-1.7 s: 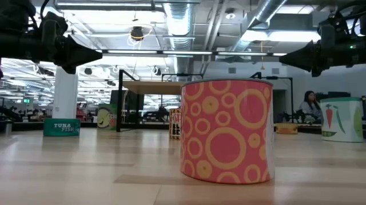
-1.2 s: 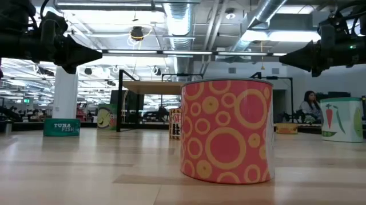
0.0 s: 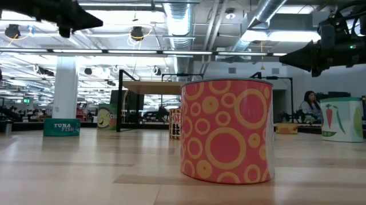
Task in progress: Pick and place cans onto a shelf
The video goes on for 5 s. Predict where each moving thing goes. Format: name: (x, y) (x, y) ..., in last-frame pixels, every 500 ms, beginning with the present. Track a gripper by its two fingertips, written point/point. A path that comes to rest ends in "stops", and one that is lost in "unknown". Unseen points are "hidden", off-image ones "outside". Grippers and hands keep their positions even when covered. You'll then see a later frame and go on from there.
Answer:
green fruit can: (108, 117) (108, 117) (108, 117) (108, 117) (108, 117) (103, 117) (105, 85) (125, 55) (152, 68) (154, 76) (154, 76)
robot's left gripper: (104, 26)/(104, 26) (106, 54)/(106, 54) (89, 81)/(89, 81) (102, 89)/(100, 90) (107, 101)/(104, 105) (106, 109)/(104, 111) (100, 84)/(100, 84) (128, 32)/(128, 32) (156, 61)/(156, 61) (157, 69)/(157, 69) (159, 68)/(159, 68)

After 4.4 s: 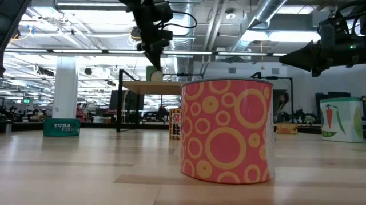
robot's left gripper: (158, 69)/(158, 69) (158, 69)/(158, 69) (159, 67)/(159, 67) (160, 67)/(160, 67) (161, 66)/(161, 66) (161, 66)/(162, 66) (162, 69)/(163, 69) (164, 69)/(166, 69) (164, 50)/(166, 49) (172, 17)/(172, 17) (139, 21)/(139, 21)

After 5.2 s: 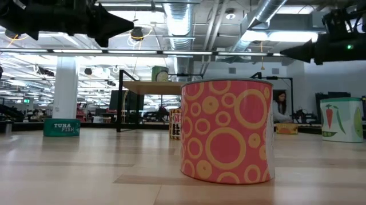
flat orange can: (287, 129) (287, 129) (287, 129) (287, 129) (287, 129) (284, 127) (294, 118) (313, 97) (266, 40) (216, 29) (193, 59)
white peas and carrots can: (342, 120) (342, 120) (342, 120) (342, 120) (342, 120) (342, 120) (342, 120) (345, 118) (350, 118) stops
robot's right gripper: (280, 51)/(280, 51) (285, 47)/(286, 48) (293, 96)/(296, 97) (295, 107)/(304, 110) (286, 118)/(299, 122) (289, 125)/(294, 127) (293, 117)/(294, 117) (327, 96)/(328, 96) (261, 23)/(261, 24) (201, 45)/(201, 45) (185, 74)/(186, 74)

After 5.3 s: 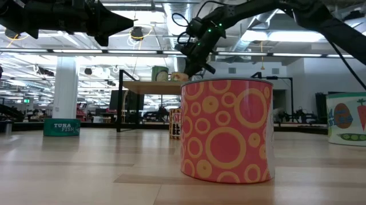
orange can with bold lettering: (182, 124) (182, 124) (182, 124) (182, 124) (182, 124) (182, 124) (182, 124) (182, 124) (183, 124) (184, 124) (185, 97)
robot's right gripper: (185, 78)/(185, 78) (187, 79)/(188, 79) (189, 82)/(189, 82) (188, 83)/(189, 83) (186, 82)/(190, 84) (189, 62)/(191, 63) (184, 40)/(184, 40) (192, 24)/(192, 25) (184, 81)/(184, 82) (185, 117)/(185, 115) (189, 93)/(189, 93)

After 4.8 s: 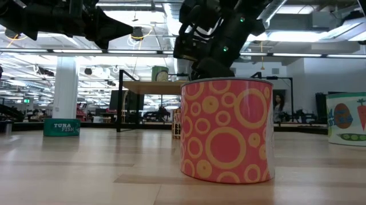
orange can with bold lettering: (185, 124) (188, 79) (196, 64) (202, 80) (204, 82) stops
robot's left gripper: (133, 31)/(133, 30) (133, 30)/(133, 30) (133, 30)/(133, 30) (133, 28)/(133, 28) (133, 28)/(133, 28) (133, 28)/(133, 28) (133, 30)/(133, 30) (133, 30)/(132, 30) (133, 30)/(132, 30) (128, 23)/(128, 22) (127, 24)/(126, 24)
robot's right gripper: (188, 113)/(188, 113) (188, 24)/(188, 24) (194, 55)/(194, 55) (200, 71)/(200, 71) (201, 73)/(201, 73) (199, 72)/(200, 72) (201, 47)/(201, 47) (212, 40)/(212, 40) (242, 10)/(242, 10) outside outside

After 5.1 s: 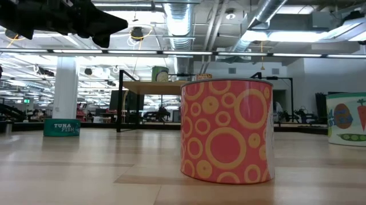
yellow and blue can: hidden hidden hidden hidden hidden (276, 76) (231, 97) hidden hidden hidden hidden
robot's right gripper: outside outside outside outside outside (293, 43)/(292, 43) (243, 75)/(243, 75) (245, 90)/(244, 90) (252, 73)/(247, 71) (231, 50)/(231, 51) (222, 82)/(224, 84)

